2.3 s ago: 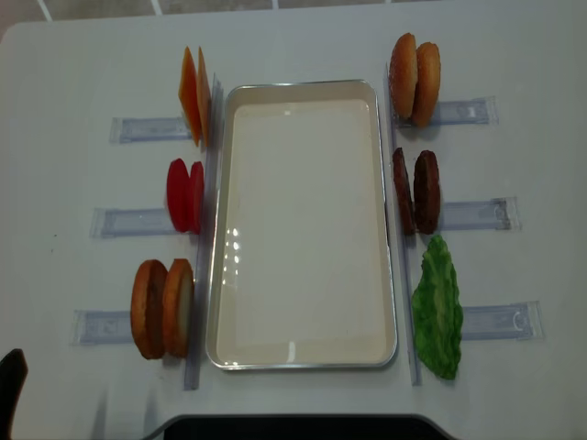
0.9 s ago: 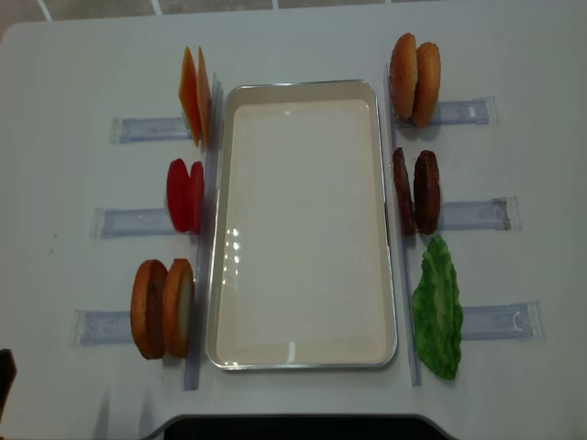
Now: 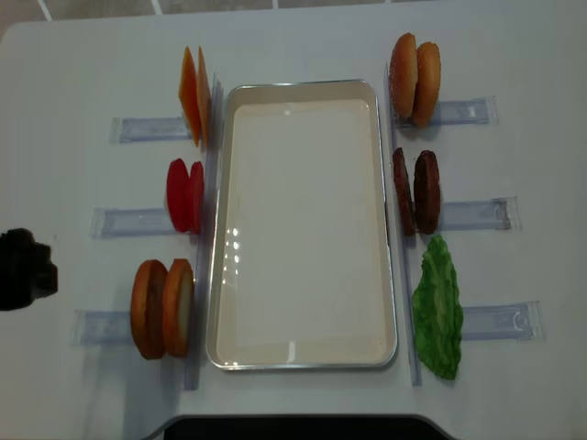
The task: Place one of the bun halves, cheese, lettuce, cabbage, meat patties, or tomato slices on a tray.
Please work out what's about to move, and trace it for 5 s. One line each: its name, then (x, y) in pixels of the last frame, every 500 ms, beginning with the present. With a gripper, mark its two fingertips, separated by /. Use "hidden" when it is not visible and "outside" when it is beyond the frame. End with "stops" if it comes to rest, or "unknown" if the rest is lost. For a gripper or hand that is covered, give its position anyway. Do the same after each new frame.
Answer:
black robot gripper: (55, 284)/(13, 293) (72, 264)/(24, 275) (86, 257)/(39, 271) (110, 259)/(69, 272) (153, 277)/(120, 285) (190, 289)/(160, 295) (195, 295)/(163, 298) (197, 305)/(162, 304) (201, 309)/(163, 307) (192, 308)/(166, 306) (187, 302)/(168, 300)

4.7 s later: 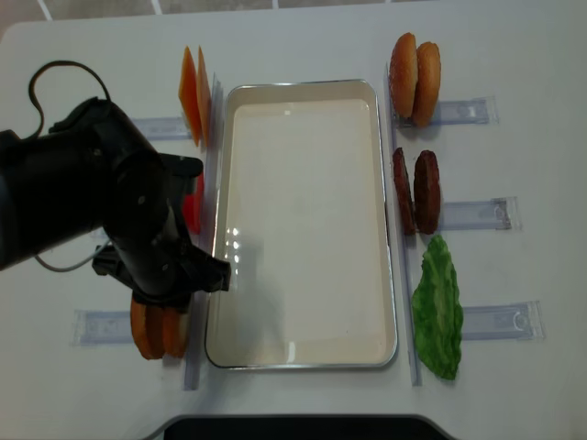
bun half with pale cut face: (178, 308) (178, 302) (193, 278) (205, 252) (227, 248) (272, 251) (285, 239) (302, 245) (294, 238) (299, 235) (302, 237)
black robot gripper: (186, 307)/(168, 305) (187, 299)/(168, 297) (198, 274)/(178, 271) (209, 250)/(189, 250) (228, 252)/(209, 256) (272, 251)/(254, 257) (283, 236)/(267, 246) (299, 242)/(284, 251) (291, 236)/(276, 245) (296, 233)/(280, 243) (299, 234)/(284, 245)

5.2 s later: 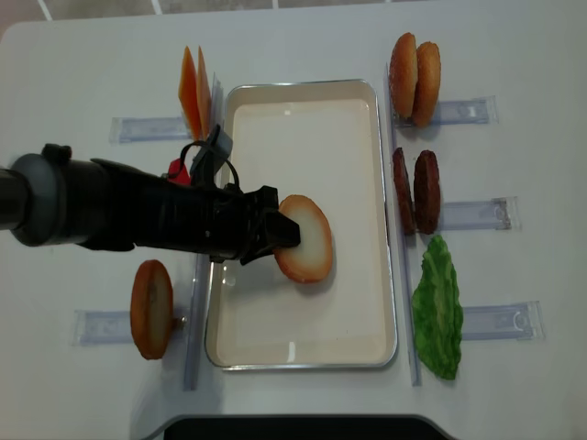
bun half with pale cut face: (303, 238) (297, 246) (296, 253) (295, 255) (293, 257) stops
black robot gripper: (300, 236)/(284, 246) (307, 230)/(274, 255) (306, 239)/(272, 266) (300, 235)/(267, 260) (294, 229)/(262, 250) (288, 222)/(257, 241) (251, 215)/(216, 224) (206, 206)/(166, 205) (151, 186)/(109, 183) (76, 159)/(29, 163) (42, 235)/(8, 241)

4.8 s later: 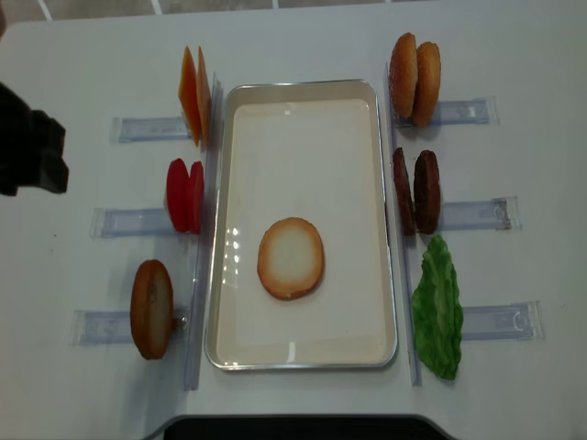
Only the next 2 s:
black robot gripper: (64, 189)/(15, 192) (18, 286)/(1, 293) (9, 359)/(0, 365) (13, 356)/(0, 360) (15, 352)/(0, 356)

